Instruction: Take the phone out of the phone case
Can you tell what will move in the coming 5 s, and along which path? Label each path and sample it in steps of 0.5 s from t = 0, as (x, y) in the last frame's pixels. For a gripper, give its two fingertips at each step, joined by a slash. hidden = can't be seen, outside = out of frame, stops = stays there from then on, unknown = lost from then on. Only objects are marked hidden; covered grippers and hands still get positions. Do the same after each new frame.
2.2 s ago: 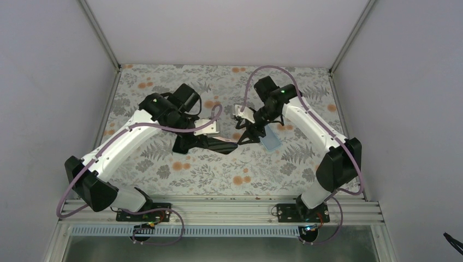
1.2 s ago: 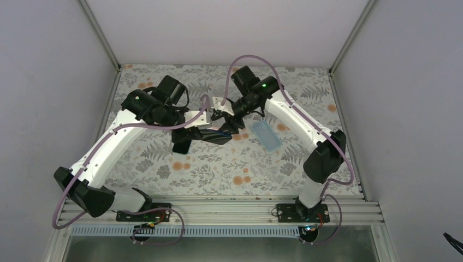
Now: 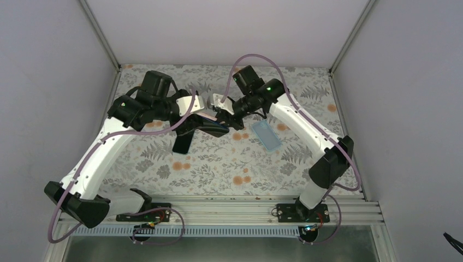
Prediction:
black phone with blue edges: (212, 127) (213, 98) (213, 68) (213, 56) (213, 52) (212, 52) (210, 51) (207, 49) stops
pink phone case: (212, 125) (214, 97) (214, 67) (214, 55) (214, 51) (213, 51) (211, 51) (207, 49) stops
robot's left gripper: (195, 102)/(201, 125) (181, 81)/(195, 109) (200, 83)/(211, 103) (209, 71)/(223, 89) (210, 62)/(225, 79) (212, 62)/(227, 78) (207, 60)/(224, 75) (203, 60)/(221, 72) (200, 56)/(211, 62) (209, 62)/(214, 65) (213, 64)/(216, 66)
robot's right gripper: (212, 128)/(212, 126) (219, 109)/(219, 107) (218, 73)/(219, 73) (219, 61)/(220, 60) (218, 61)/(219, 61) (217, 63)/(218, 63) (217, 63)/(218, 62) (214, 61)/(216, 60) (207, 55)/(208, 54) (206, 59)/(207, 59) (209, 61)/(209, 60)

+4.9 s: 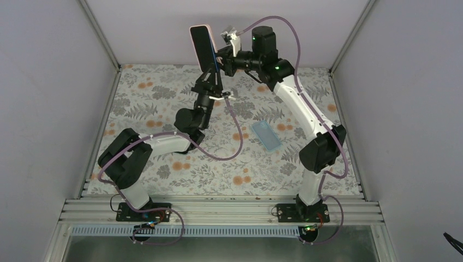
black phone with blue edges: (205, 48) (210, 56) (213, 61) (216, 64) (217, 65) (218, 65) (219, 68) (220, 73) (234, 75) (237, 65) (236, 58)
pink phone case: (205, 48) (210, 56) (213, 61) (216, 64) (217, 65) (218, 65) (219, 68) (220, 73) (235, 75) (237, 65) (237, 58)
robot's left gripper: (212, 64)/(215, 66) (220, 71)/(222, 73) (226, 75)/(227, 77) (230, 77)/(231, 80) (232, 79)/(232, 81) (233, 80)/(233, 82) (233, 82)/(233, 83) (215, 82)/(216, 82) (202, 79)/(213, 82) (214, 80)/(231, 89) (227, 74)/(245, 84)
robot's right gripper: (208, 60)/(209, 59) (214, 66)/(215, 66) (218, 71)/(218, 70) (221, 74)/(221, 74) (222, 75)/(222, 75) (223, 75)/(223, 75) (224, 76)/(225, 76) (231, 79)/(231, 78) (237, 84)/(238, 84) (240, 70)/(241, 70) (239, 68)/(240, 67)

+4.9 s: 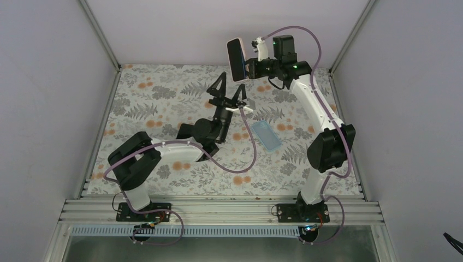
black phone with blue edges: (237, 59) (234, 52) (234, 46) (233, 45) (232, 39) (236, 33) (234, 32) (233, 32) (232, 45) (226, 65) (216, 95)
pink phone case: (237, 59) (236, 52) (235, 46) (235, 44) (234, 39) (238, 32) (236, 32) (235, 31) (234, 44) (237, 60) (249, 73)
robot's left gripper: (226, 74)/(243, 85) (225, 67)/(244, 81) (217, 55)/(240, 69) (217, 55)/(239, 66) (219, 49)/(237, 55) (230, 45)/(240, 48) (232, 47)/(238, 49) (232, 47)/(236, 48) (233, 58)/(236, 59) (231, 67)/(232, 68) (223, 93)/(223, 94)
robot's right gripper: (239, 67)/(240, 67) (237, 60)/(239, 60) (236, 55)/(238, 55) (236, 54)/(237, 54) (234, 49)/(235, 48) (238, 44)/(239, 43) (234, 45)/(236, 44) (234, 44)/(235, 43) (236, 53)/(237, 52) (240, 68)/(241, 67) (252, 78)/(253, 77)

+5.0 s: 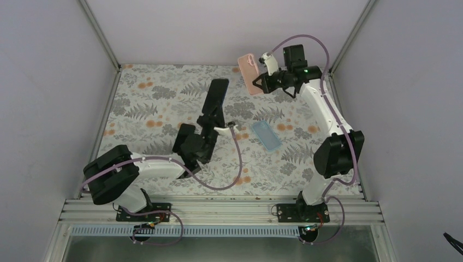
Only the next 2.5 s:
black phone with blue edges: (215, 97) (210, 130) (216, 147) stops
pink phone case: (250, 74) (250, 125) (248, 147) stops
robot's left gripper: (220, 103)/(220, 104) (214, 135)/(214, 136) (222, 147)/(221, 153) (228, 133)/(229, 156) (137, 81)/(159, 94) (127, 111)/(148, 117)
robot's right gripper: (254, 83)/(255, 82) (253, 136)/(254, 136) (251, 152)/(257, 150) (260, 132)/(276, 120) (304, 105)/(328, 103) (305, 113)/(329, 112)

